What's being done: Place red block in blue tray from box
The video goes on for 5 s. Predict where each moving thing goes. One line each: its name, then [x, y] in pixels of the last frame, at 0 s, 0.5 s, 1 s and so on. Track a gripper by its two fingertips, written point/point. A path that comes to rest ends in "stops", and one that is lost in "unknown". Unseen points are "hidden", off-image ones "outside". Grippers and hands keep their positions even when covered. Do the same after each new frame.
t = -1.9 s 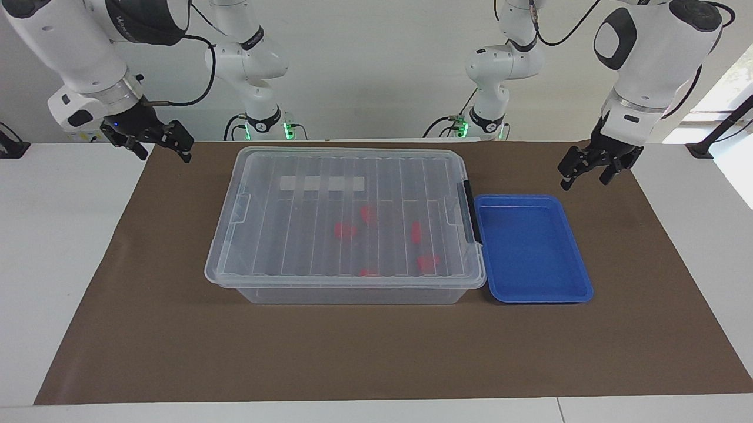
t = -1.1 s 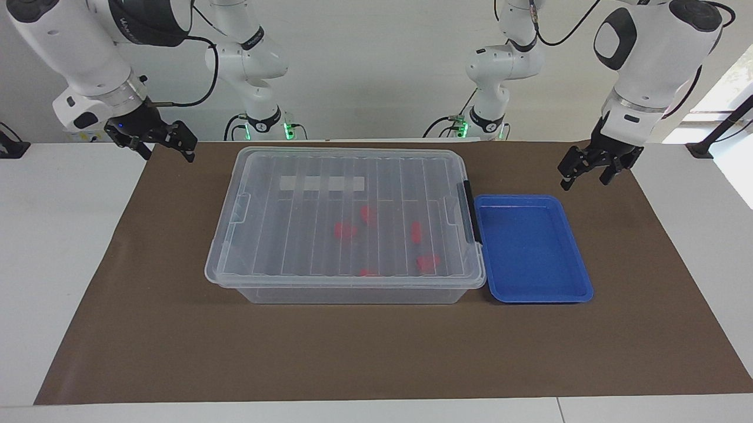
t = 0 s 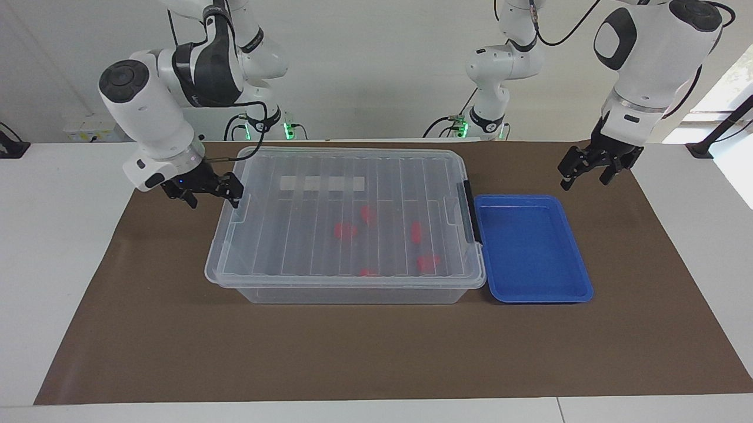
clear plastic lid: [347, 214] [347, 214] [345, 214] [325, 213] [305, 211] [286, 210] [268, 210] [257, 210] stops
robot's left gripper: [570, 186]/[606, 180] [570, 186]/[606, 180] [565, 186]/[602, 181] [563, 180]/[600, 175] [566, 171]/[603, 166] [569, 169]/[608, 165] [572, 166]/[612, 163] [554, 153]/[596, 153] [493, 146]/[536, 148] [453, 159]/[492, 159] [427, 183]/[463, 183]
robot's right gripper: [196, 204]/[235, 205] [203, 210]/[240, 210] [199, 207]/[235, 208] [178, 207]/[214, 207] [155, 206]/[191, 205] [140, 203]/[176, 202] [121, 202]/[157, 200] [110, 200]/[147, 198] [107, 200]/[143, 197] [101, 199]/[140, 196] [110, 182]/[153, 178]

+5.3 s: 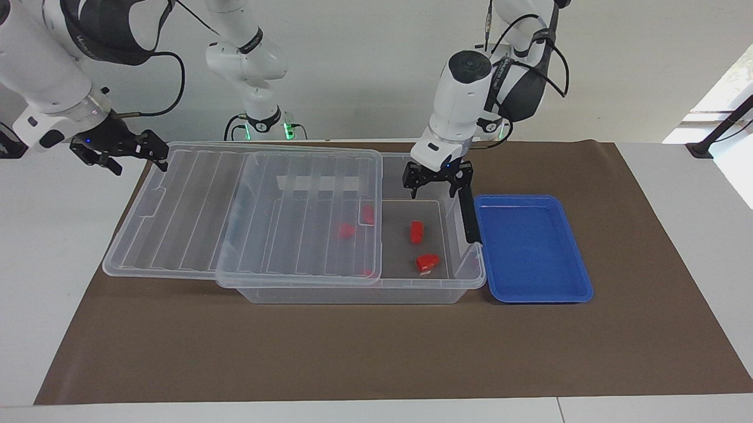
red block: [416, 233] [416, 233] [416, 233] [416, 233] [417, 231] [425, 215] [451, 192] [488, 214] [525, 237] [548, 253] [542, 254]
robot's left gripper: [416, 197]/[451, 195] [409, 219]/[442, 218] [405, 229]/[436, 227] [401, 229]/[430, 229] [409, 232]/[420, 231] [419, 214]/[431, 214] [453, 183]/[466, 181] [517, 210]/[530, 210] [543, 239]/[555, 239] [543, 250]/[555, 250] [538, 252]/[549, 251]

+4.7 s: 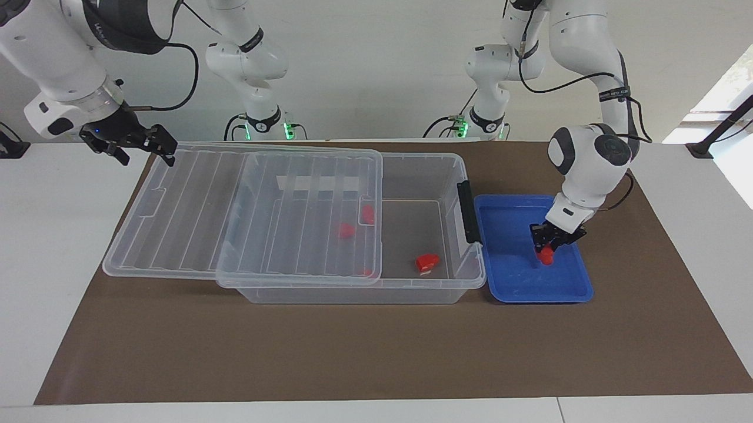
clear plastic lid: [252, 210] [252, 210] [252, 210] [252, 210] [252, 210] [252, 210] [252, 210] [252, 210] [252, 210] [262, 211] [287, 213]
robot's left gripper: [541, 251]/[553, 251] [533, 252]/[549, 252] [533, 237]/[569, 239] [550, 180]/[591, 183] [560, 147]/[602, 150] [564, 128]/[608, 131] [561, 127]/[604, 130] [561, 124]/[603, 127] [561, 124]/[603, 127] [563, 117]/[606, 120] [564, 113]/[607, 116]
robot's right gripper: [127, 161]/[170, 162] [127, 161]/[170, 162] [127, 161]/[170, 162] [127, 160]/[170, 161] [127, 160]/[170, 161] [127, 160]/[170, 161] [107, 176]/[139, 176] [99, 181]/[99, 181] [120, 195]/[121, 195] [140, 201]/[140, 201] [167, 206]/[168, 206]

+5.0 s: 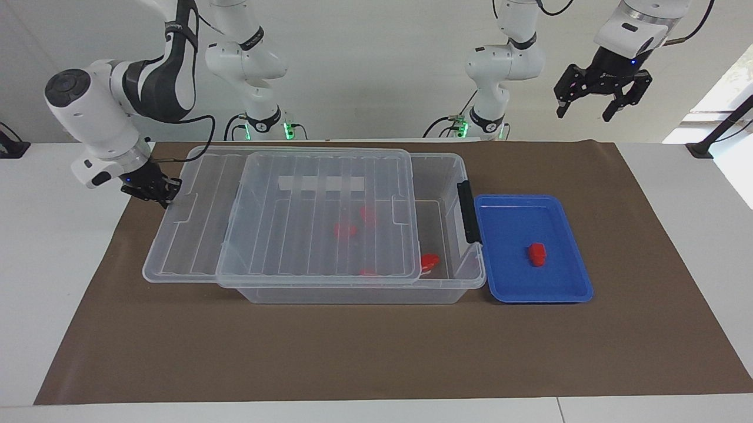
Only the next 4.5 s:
clear plastic lid: [288, 213] [311, 213] [328, 213] [333, 213] [338, 214] [341, 214] stops
robot's left gripper: [565, 113]/[608, 116] [569, 114]/[612, 116] [569, 125]/[611, 127] [576, 129]/[618, 130] [579, 130]/[620, 131] [580, 131]/[622, 131] [580, 131]/[621, 132] [576, 132]/[616, 133] stops
robot's right gripper: [168, 206]/[168, 206] [189, 211]/[190, 211] [205, 210]/[205, 210] [210, 211]/[210, 211] [215, 210]/[215, 210] [218, 210]/[218, 210] [221, 210]/[222, 210] [183, 185]/[210, 186] [144, 147]/[183, 152] [144, 156]/[184, 161]

